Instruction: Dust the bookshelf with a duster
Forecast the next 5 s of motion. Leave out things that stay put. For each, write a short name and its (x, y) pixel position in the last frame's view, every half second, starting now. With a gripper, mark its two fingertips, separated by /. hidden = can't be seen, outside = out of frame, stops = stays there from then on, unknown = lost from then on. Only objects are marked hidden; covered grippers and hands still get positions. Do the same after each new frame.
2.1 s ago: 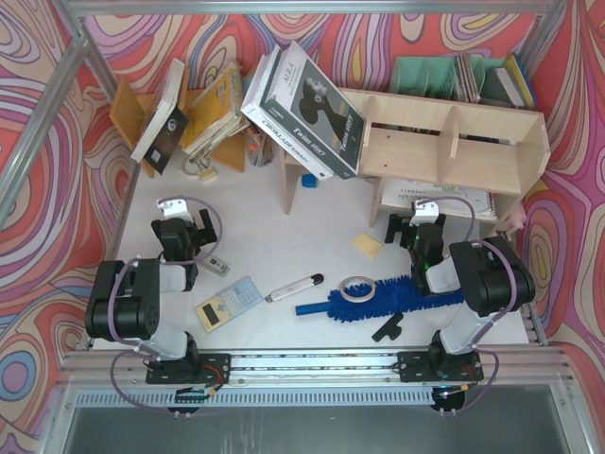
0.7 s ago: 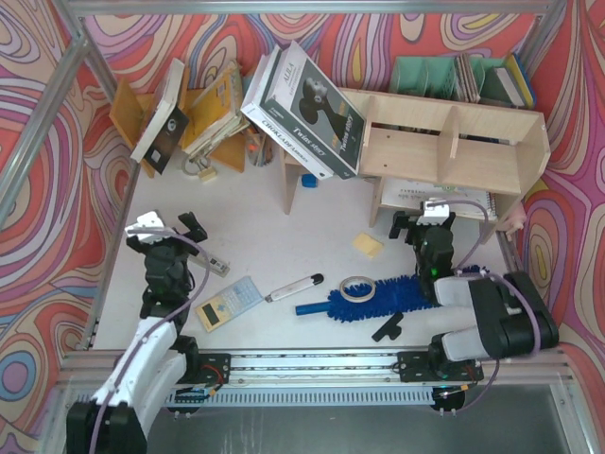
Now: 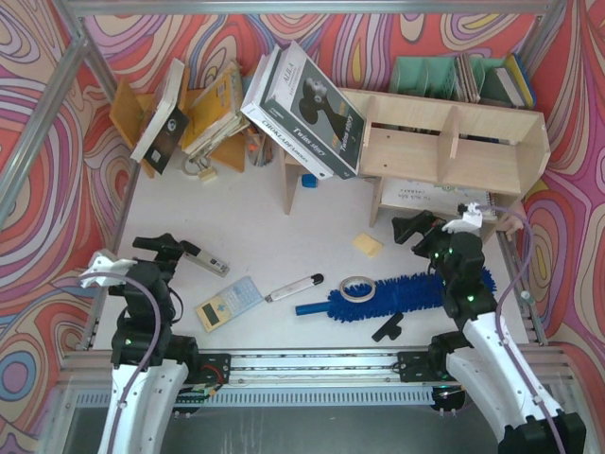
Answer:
black binder clip: (389, 327) (389, 327) (389, 327) (389, 327) (389, 327) (388, 327) (386, 327) (384, 320) (378, 304) (342, 278) (311, 273)
robot's left gripper: (151, 262)/(167, 235) (184, 258)/(208, 237) (191, 269)/(217, 252) (190, 270)/(216, 252) (190, 272)/(216, 254) (190, 273)/(216, 255) (190, 273)/(216, 255) (190, 273)/(216, 255) (188, 272)/(214, 254) (187, 270)/(215, 254) (188, 266)/(216, 251)
robot's right gripper: (395, 218)/(420, 227) (356, 262)/(386, 268) (370, 294)/(395, 304) (383, 314)/(406, 326) (379, 320)/(400, 332) (382, 325)/(397, 335) (386, 324)/(393, 329) (391, 323)/(391, 323) (387, 302)/(387, 302) (342, 273)/(342, 273) (296, 258)/(297, 258)

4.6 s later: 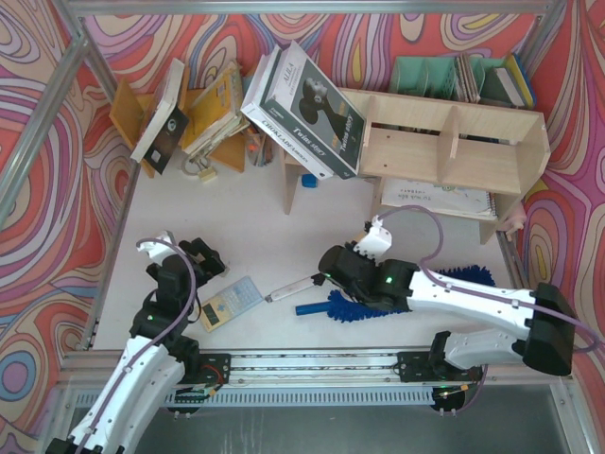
black binder clip: (331, 271) (305, 273) (278, 275) (272, 271) stops
robot's right gripper: (332, 267)/(332, 267) (292, 259)/(292, 260) (276, 265)/(287, 269) (296, 259)/(312, 266) (343, 279)/(355, 289) (359, 292)/(370, 302) (359, 295)/(367, 303) (360, 298)/(367, 304) (362, 298)/(369, 305) (364, 299)/(368, 303) (364, 296)/(368, 299)

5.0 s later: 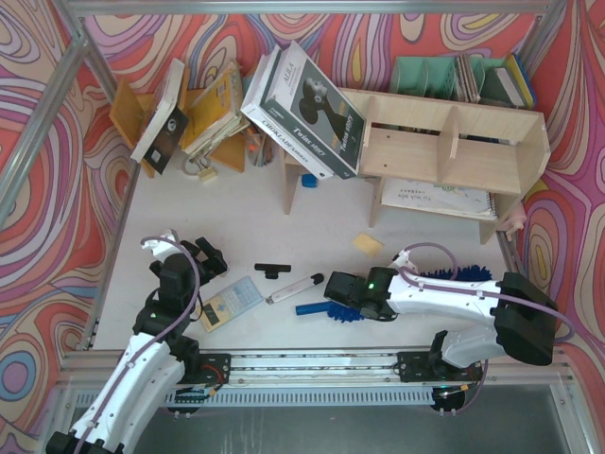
masking tape roll: (356, 287) (356, 287) (355, 284) (346, 269) (338, 263) (335, 265) stops
robot's right gripper: (364, 296)/(368, 300) (360, 293)/(369, 302) (364, 295)/(367, 298) (354, 281)/(357, 284) (344, 265)/(347, 267) (340, 259)/(353, 270) (362, 272)/(382, 290) (378, 284)/(403, 307) (380, 286)/(403, 308) (385, 288)/(401, 305) (392, 290)/(396, 295)

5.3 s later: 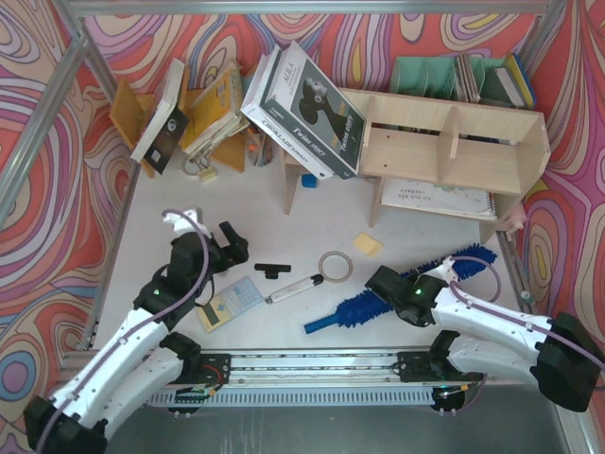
blue microfiber duster: (406, 288) (410, 285) (414, 284) (416, 282) (415, 281) (414, 280) (413, 275) (412, 274) (411, 269) (408, 265) (404, 267)
robot's left gripper: (215, 250)/(245, 241) (283, 264)/(315, 278) (303, 277)/(331, 300) (298, 276)/(326, 299) (282, 260)/(315, 276) (296, 276)/(326, 299) (308, 294)/(332, 321) (314, 295)/(334, 318) (322, 303)/(330, 313) (326, 311)/(332, 319) (324, 317)/(330, 326)
robot's right gripper: (395, 289)/(399, 294) (400, 284)/(404, 289) (406, 283)/(409, 288) (406, 280)/(408, 286) (405, 280)/(407, 285) (404, 279)/(407, 284) (402, 274)/(404, 279) (401, 273)/(404, 278) (401, 272)/(403, 277) (399, 268)/(401, 273) (409, 254)/(419, 275)

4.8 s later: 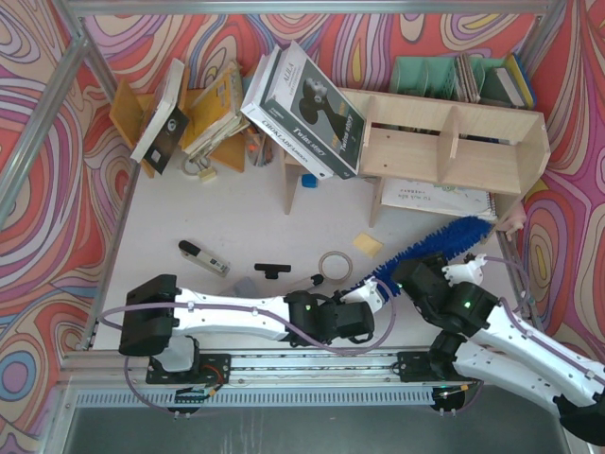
blue microfiber duster: (404, 268) (406, 266) (408, 256) (407, 255) (406, 264) (405, 272) (405, 272) (397, 263) (395, 257) (399, 230) (379, 158)
robot's left gripper: (329, 314)/(334, 323) (322, 323)/(328, 332) (318, 316)/(325, 324) (326, 319)/(332, 328) (328, 322)/(335, 331) (322, 320)/(330, 330) (326, 327)/(332, 336) (324, 321)/(331, 330) (318, 310)/(325, 319) (318, 301)/(325, 311) (318, 257)/(328, 264)
robot's right gripper: (403, 262)/(410, 277) (423, 242)/(435, 262) (401, 236)/(419, 252) (399, 243)/(404, 248) (401, 247)/(404, 253) (405, 251)/(407, 257) (404, 253)/(406, 259) (402, 249)/(406, 261) (421, 223)/(436, 247) (445, 202)/(471, 221) (426, 209)/(456, 224)

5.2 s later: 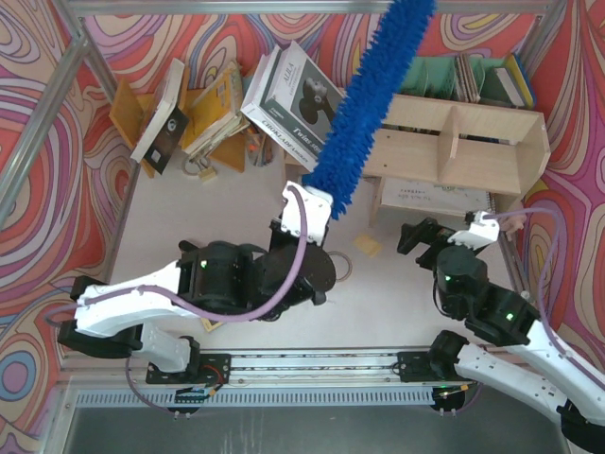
blue microfiber duster: (360, 116) (315, 127) (334, 149) (310, 142) (327, 148) (322, 145) (317, 138) (318, 133) (331, 137) (331, 139) (313, 129)
robot's left gripper: (306, 234)/(318, 239) (285, 222)/(297, 224) (303, 238)/(314, 240) (273, 236)/(284, 238) (292, 240)/(304, 243) (288, 236)/(299, 239) (295, 239)/(306, 242) (277, 223)/(289, 225) (301, 238)/(312, 241) (284, 226)/(296, 229) (285, 230)/(296, 234)
robot's right gripper: (407, 225)/(439, 236) (400, 241)/(432, 250) (398, 243)/(430, 251) (400, 242)/(432, 250) (403, 224)/(437, 234) (430, 219)/(469, 229) (436, 217)/(478, 226) (451, 229)/(490, 238) (439, 227)/(479, 234) (436, 226)/(477, 233) (433, 219)/(474, 228)

